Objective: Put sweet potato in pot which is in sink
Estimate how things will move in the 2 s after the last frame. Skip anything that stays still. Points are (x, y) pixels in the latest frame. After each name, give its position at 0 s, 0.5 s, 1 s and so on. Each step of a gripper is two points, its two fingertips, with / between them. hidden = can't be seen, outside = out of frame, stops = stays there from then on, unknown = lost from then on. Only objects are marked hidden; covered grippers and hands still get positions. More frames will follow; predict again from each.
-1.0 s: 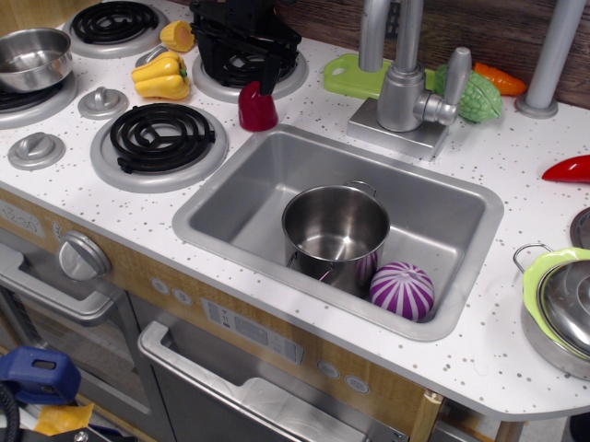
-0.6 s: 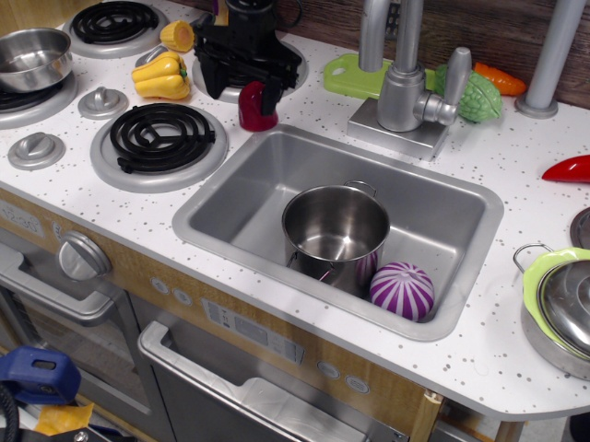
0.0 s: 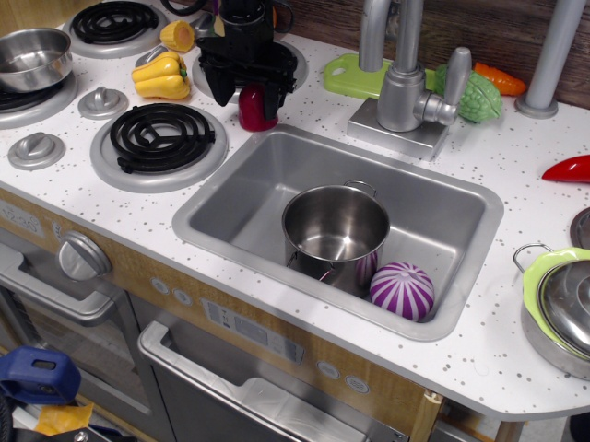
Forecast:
dark red toy sweet potato piece: (257, 107) (256, 104) (253, 91) (268, 83) (289, 118)
black robot gripper: (222, 105)/(270, 120) (229, 100)/(273, 112) (227, 89)/(272, 100) (241, 83)/(293, 91) (260, 120)/(315, 123)

